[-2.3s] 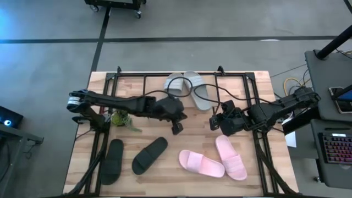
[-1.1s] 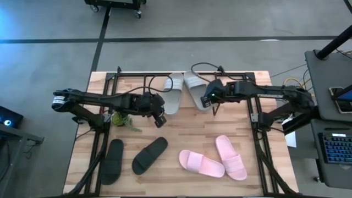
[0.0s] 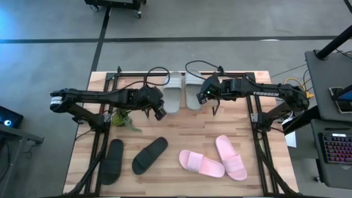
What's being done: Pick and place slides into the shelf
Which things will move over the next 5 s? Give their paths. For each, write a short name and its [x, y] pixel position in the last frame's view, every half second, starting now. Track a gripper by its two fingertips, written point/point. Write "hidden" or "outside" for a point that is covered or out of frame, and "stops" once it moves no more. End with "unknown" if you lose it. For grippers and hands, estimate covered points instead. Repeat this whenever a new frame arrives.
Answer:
gray slide sandal: [194, 90] [194, 90] [193, 90] [189, 93] stops
robot's left gripper: [163, 100]/[163, 100] [163, 96]/[163, 96] [171, 95]/[171, 96] [173, 92]/[173, 92] [172, 92]/[172, 92] [162, 110]/[163, 111] [163, 120]/[163, 120] [168, 115]/[168, 116] [161, 115]/[161, 116] stops
robot's right gripper: [207, 91]/[207, 91] [204, 80]/[204, 80] [202, 77]/[202, 77] [197, 83]/[197, 83] [203, 81]/[203, 81] [204, 90]/[204, 90] [202, 97]/[202, 97] [200, 103]/[201, 103] [192, 117]/[192, 117] [184, 122]/[185, 122] [185, 118]/[185, 118]

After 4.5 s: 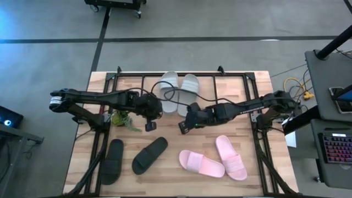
robot's right gripper: [184, 122]/[185, 122] [185, 118]/[185, 118] [188, 116]/[188, 116] [190, 117]/[191, 117] [204, 98]/[204, 98] [200, 90]/[201, 90] [199, 87]/[199, 87] [201, 86]/[201, 86] [208, 111]/[208, 111] [234, 146]/[235, 145] [220, 157]/[223, 154]

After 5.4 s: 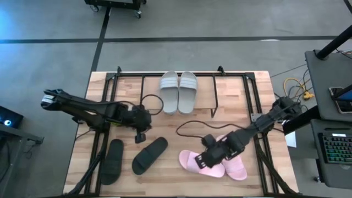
pink slide sandal: [202, 164] [202, 164] [199, 156] [196, 144] [195, 138] [193, 139] [193, 139] [193, 139] [192, 139] [191, 141] [189, 144]
robot's right gripper: [203, 160]/[206, 158] [196, 166]/[203, 165] [192, 162]/[197, 162] [187, 136]/[187, 136] [188, 133]/[191, 134] [202, 136]/[206, 135] [214, 137]/[214, 137] [204, 146]/[204, 146] [203, 146]/[203, 146] [198, 156]/[198, 156] [189, 154]/[189, 154]

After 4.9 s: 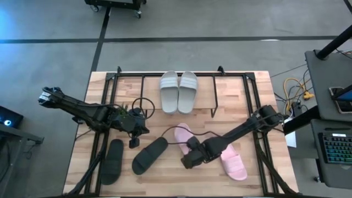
robot's right gripper: [191, 155]/[191, 154] [177, 148]/[177, 147] [177, 144]/[177, 144] [180, 137]/[180, 137] [203, 136]/[203, 136] [237, 149]/[237, 149] [236, 167]/[237, 167] [227, 168]/[227, 168] [222, 167]/[227, 161] [239, 154]/[244, 149] [245, 161]/[247, 161]

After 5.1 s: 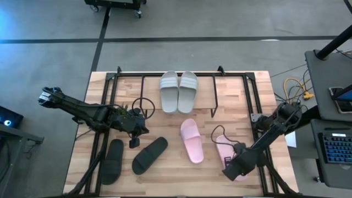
pink slide sandal: [231, 158] [215, 166] [208, 168] [208, 169] [207, 172] [206, 172] [207, 172] [207, 171] [218, 153] [230, 135] [223, 145]
robot's right gripper: [243, 163]/[245, 163] [225, 174]/[226, 174] [216, 165]/[217, 165] [207, 169]/[213, 163] [206, 177]/[211, 171] [206, 178]/[210, 173] [206, 178]/[206, 177] [206, 173]/[206, 173] [213, 170]/[213, 170] [224, 138]/[224, 138] [216, 147]/[221, 147]

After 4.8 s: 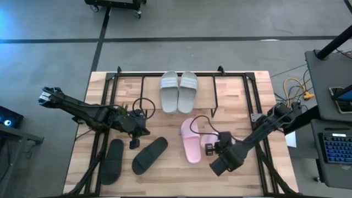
pink slide sandal: [223, 144] [222, 146] [223, 146] [223, 146] [219, 154] [215, 162] [217, 163] [226, 152] [227, 150] [223, 153] [231, 148]
robot's right gripper: [218, 143]/[220, 143] [228, 150]/[235, 149] [237, 144]/[237, 144] [239, 143]/[239, 143] [223, 158]/[223, 158] [207, 181]/[208, 181] [205, 167]/[205, 167] [219, 149]/[219, 149] [238, 160]/[238, 160] [218, 165]/[218, 164] [235, 152]/[236, 152]

